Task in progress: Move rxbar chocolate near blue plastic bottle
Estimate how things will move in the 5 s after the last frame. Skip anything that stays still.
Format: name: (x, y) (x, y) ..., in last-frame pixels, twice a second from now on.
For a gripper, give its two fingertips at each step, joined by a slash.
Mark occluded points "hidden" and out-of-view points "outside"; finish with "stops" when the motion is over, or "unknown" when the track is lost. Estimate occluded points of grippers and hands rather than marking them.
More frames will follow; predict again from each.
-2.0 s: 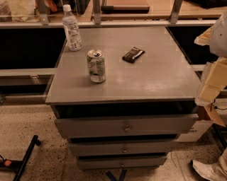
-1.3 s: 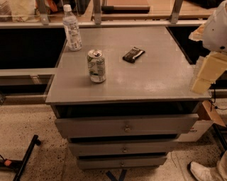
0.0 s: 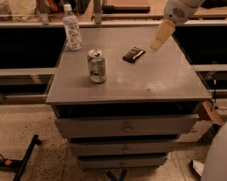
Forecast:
robot gripper: (152, 51)/(160, 26) (139, 53)/(148, 32) (134, 54)/(143, 35) (130, 54)/(138, 39) (128, 58)/(134, 44) (127, 61)/(132, 49) (126, 63)/(131, 51) (125, 62)/(130, 52) (126, 60)/(128, 54) (127, 59)/(128, 54) (128, 58)/(128, 54)

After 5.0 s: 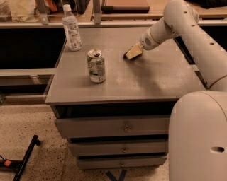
black rxbar chocolate bar: (133, 53) (133, 53) (133, 53) (133, 53) (133, 53) (133, 53) (128, 48) (126, 45) (124, 42) (117, 44) (109, 46)
robot gripper: (128, 58)/(128, 54) (128, 58)/(128, 54) (128, 58)/(128, 54) (128, 58)/(128, 54) (128, 58)/(128, 54) (128, 58)/(128, 54) (123, 53)/(124, 49) (122, 50)/(122, 46) (120, 47)/(121, 43) (112, 49)/(113, 45) (104, 51)/(105, 47)

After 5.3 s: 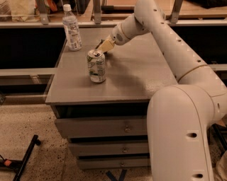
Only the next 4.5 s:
black rxbar chocolate bar: (104, 47) (99, 46) (95, 45) (92, 43) (89, 42) (88, 43) (87, 44) (87, 49) (87, 53) (87, 53)
robot gripper: (99, 52)/(100, 48) (94, 51)/(95, 47) (91, 49)/(91, 46) (88, 48)/(89, 45) (85, 47)/(86, 43) (84, 48)/(84, 44) (82, 49)/(83, 45) (80, 52)/(83, 45) (77, 55)/(82, 46) (81, 52)/(87, 41)

